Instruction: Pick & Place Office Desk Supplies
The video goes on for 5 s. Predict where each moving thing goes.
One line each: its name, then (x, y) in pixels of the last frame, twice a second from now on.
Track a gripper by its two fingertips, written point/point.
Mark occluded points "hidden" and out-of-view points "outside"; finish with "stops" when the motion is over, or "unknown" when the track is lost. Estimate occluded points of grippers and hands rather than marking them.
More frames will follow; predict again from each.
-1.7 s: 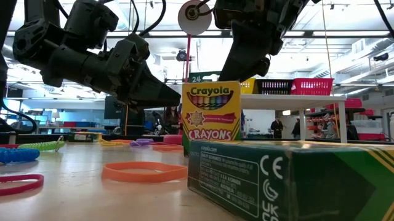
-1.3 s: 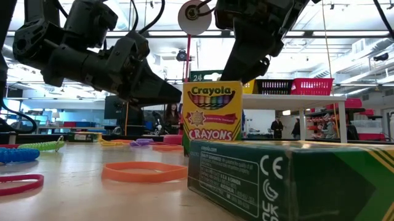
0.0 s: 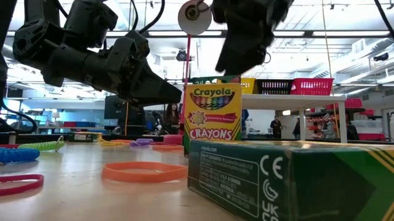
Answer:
yellow Crayola crayon box: (213, 118) (213, 118) (213, 117) (215, 83) (223, 46) (230, 59) (232, 75) (232, 80) (232, 82) stops
robot's left gripper: (180, 99)/(181, 94) (169, 95)/(168, 88) (169, 95)/(168, 89) (169, 96)/(168, 89) (169, 96)/(168, 89) (169, 96)/(168, 89) (169, 96)/(168, 89) (169, 96)/(168, 89) (169, 96)/(168, 89) (169, 95)/(169, 88) (179, 91)/(180, 84)
robot's right gripper: (219, 71)/(224, 82) (209, 70)/(216, 88) (211, 93)/(213, 100) (212, 54)/(211, 60) (221, 15)/(221, 17) (230, 59)/(229, 60) (231, 73)/(230, 74) (231, 76)/(230, 76) (228, 75)/(227, 75) (223, 67)/(222, 67) (226, 54)/(226, 54)

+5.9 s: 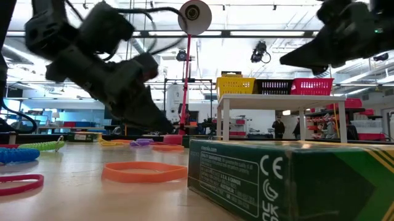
orange rubber band: (168, 148) (168, 148) (172, 140) (177, 120) (178, 85) (184, 84) (181, 85) (219, 56) (252, 37) (260, 53) hidden
robot's left gripper: (172, 133)/(173, 131) (174, 138)/(175, 139) (162, 150)/(161, 150) (188, 104)/(188, 104) (182, 68)/(181, 68) (182, 67)/(182, 67) (182, 66)/(182, 66) (185, 67)/(181, 59) (166, 80)/(165, 75) (165, 82)/(164, 76) (165, 83)/(164, 77)
robot's right gripper: (280, 59)/(280, 60) (300, 66)/(300, 66) (302, 65)/(302, 65) (302, 65)/(300, 67) (276, 70)/(275, 75) (220, 64)/(221, 70) (184, 72)/(186, 72) (205, 61)/(205, 61) (249, 25)/(249, 25) (264, 68)/(264, 68) (263, 80)/(267, 79)

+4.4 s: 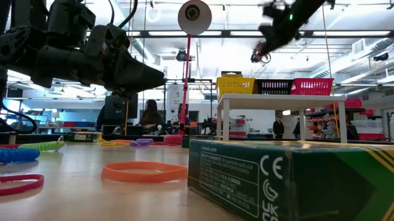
orange rubber band: (260, 53) hidden (265, 68) hidden hidden hidden hidden hidden hidden hidden hidden
green spiral keychain: (41, 146) (41, 146) (41, 146) (41, 146) (41, 146) (41, 146) (41, 146) (41, 146) (41, 146) (57, 141) (97, 129)
robot's left gripper: (165, 82)/(164, 77) (165, 83)/(164, 77) (165, 85)/(164, 79) (164, 85)/(164, 79) (163, 90)/(162, 84) (163, 91)/(162, 85) (163, 85)/(163, 82) (155, 106)/(155, 104) (133, 108)/(134, 104) (59, 136)/(58, 134) (40, 153)/(40, 155)
robot's right gripper: (261, 56)/(261, 56) (263, 83)/(265, 82) (264, 68)/(268, 68) (268, 76)/(272, 76) (269, 80)/(278, 83) (260, 55)/(262, 57) (280, 53)/(280, 54) (292, 62)/(292, 62) (298, 71)/(297, 71) stops

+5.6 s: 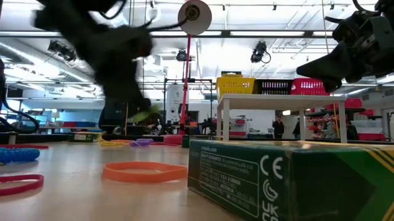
green spiral keychain: (144, 114) (219, 115) hidden hidden hidden hidden hidden hidden (275, 72) (300, 60) hidden
robot's left gripper: (154, 111)/(155, 110) (231, 109)/(231, 109) (250, 139)/(252, 138) (234, 114)/(235, 111) (175, 82)/(175, 78) (170, 87)/(170, 83) stops
robot's right gripper: (297, 70)/(297, 70) (297, 65)/(296, 66) (297, 65)/(296, 66) (297, 65)/(296, 65) (273, 81)/(273, 81) (257, 116)/(255, 116) (247, 147)/(245, 144) (247, 147)/(246, 146) (272, 56)/(272, 57) (294, 63)/(295, 63) (303, 87)/(304, 87)

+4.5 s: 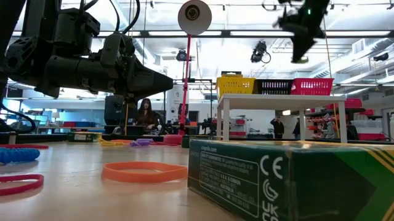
thin red rubber band: hidden hidden hidden hidden hidden hidden hidden hidden (310, 112) (276, 50) (272, 66)
robot's right gripper: (294, 63)/(295, 63) (303, 87)/(304, 87) (300, 77)/(304, 77) (288, 56)/(288, 56) (287, 65)/(287, 65) (344, 118)/(344, 118) (340, 141)/(328, 139) (331, 159)/(326, 158) (301, 97)/(300, 97) (272, 24)/(272, 24) (269, 50)/(269, 50)

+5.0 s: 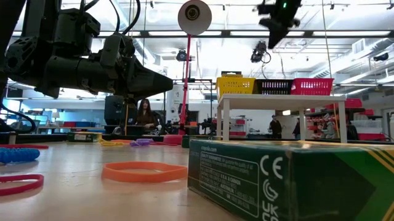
thin red rubber band: (272, 66) (272, 82) hidden hidden hidden hidden hidden hidden hidden hidden hidden
robot's left gripper: (173, 87)/(173, 83) (173, 87)/(173, 83) (173, 87)/(173, 83) (173, 87)/(173, 83) (173, 87)/(173, 83) (190, 94)/(190, 89) (200, 119)/(208, 118) (198, 130)/(200, 130) (199, 132)/(199, 132) (198, 95)/(198, 94) (187, 113)/(190, 109)
robot's right gripper: (269, 50)/(269, 50) (268, 72)/(269, 72) (265, 69)/(270, 70) (269, 55)/(270, 56) (274, 54)/(274, 55) (289, 71)/(289, 71) (281, 83)/(281, 83) (281, 82)/(280, 83) (280, 75)/(279, 75) (279, 73)/(279, 73) (278, 71)/(278, 72)

